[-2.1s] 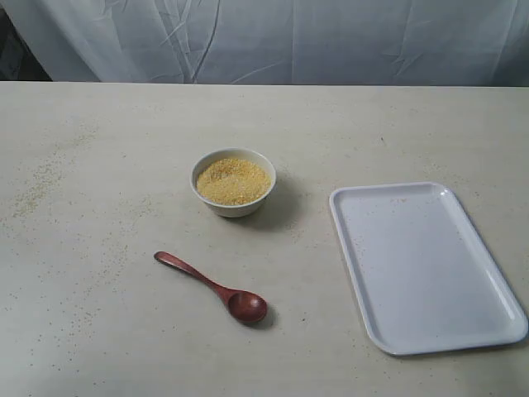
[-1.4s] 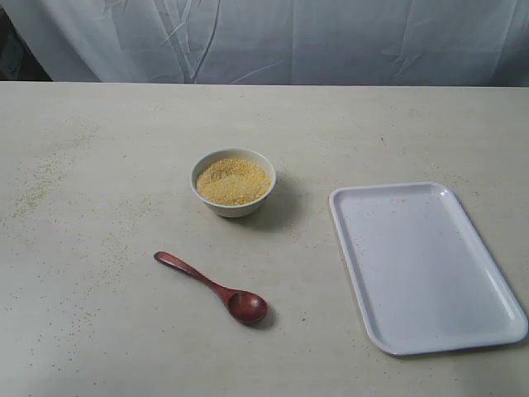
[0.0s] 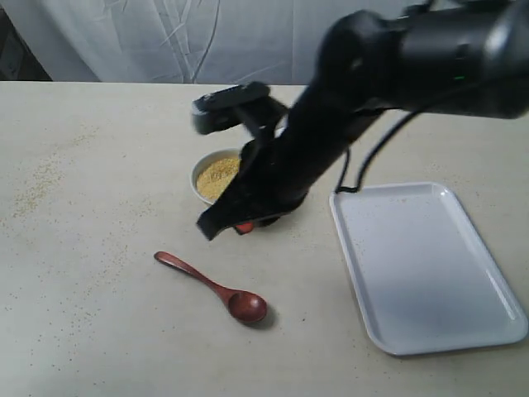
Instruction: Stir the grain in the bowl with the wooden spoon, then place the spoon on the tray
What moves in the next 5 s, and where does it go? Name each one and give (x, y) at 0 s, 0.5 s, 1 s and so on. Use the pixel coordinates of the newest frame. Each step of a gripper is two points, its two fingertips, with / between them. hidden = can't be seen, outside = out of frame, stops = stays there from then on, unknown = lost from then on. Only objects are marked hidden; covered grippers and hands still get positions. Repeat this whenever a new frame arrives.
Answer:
dark red wooden spoon: (215, 288) (215, 288) (209, 247) (203, 207) (217, 176) (236, 148) (237, 151) (238, 154) stops
robot's right gripper: (239, 224)/(239, 224) (173, 267)/(195, 243) (175, 277)/(194, 256) (170, 224)/(180, 217) (261, 98)/(270, 102) (255, 118)/(263, 124) (251, 129)/(260, 134) (236, 107)/(261, 115) (288, 12)/(288, 12) (317, 69)/(317, 70) (278, 103)/(288, 130)

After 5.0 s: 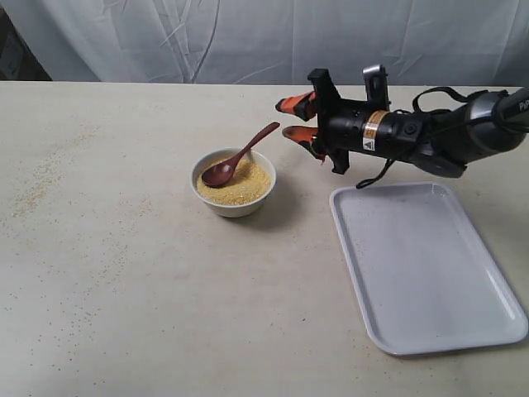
dark red wooden spoon: (239, 156) (239, 156) (240, 154) (241, 120) (224, 128) (218, 136) (223, 122) (225, 119) (224, 125) (233, 137) (218, 119)
robot's right gripper: (278, 103)/(288, 130) (268, 117)/(283, 142) (253, 118)/(264, 138) (260, 78)/(262, 83) (181, 94)/(186, 93) (197, 111)/(202, 110) (211, 99)/(216, 97) (196, 83)/(202, 81) (202, 104)/(207, 102) (216, 108)/(222, 106) (196, 72)/(202, 71)

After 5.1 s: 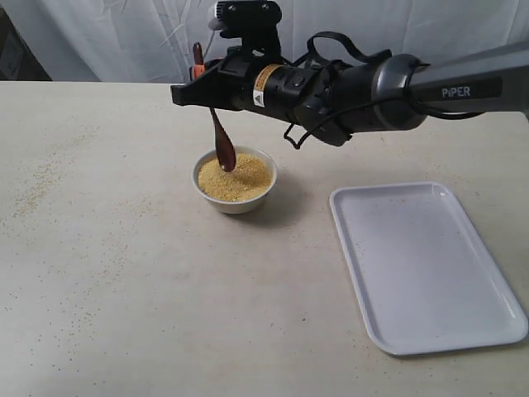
dark red wooden spoon: (214, 113) (211, 142) (232, 131) (229, 120) (243, 105) (279, 111) (355, 200) (416, 272) stops
robot's right gripper: (192, 75)/(197, 73) (188, 108)/(194, 106) (213, 89)/(218, 87) (198, 72)/(204, 70) (200, 85)/(206, 84) (278, 57)/(284, 55) (379, 177)/(384, 178) (386, 216)/(415, 221) (439, 200)/(440, 200) outside outside

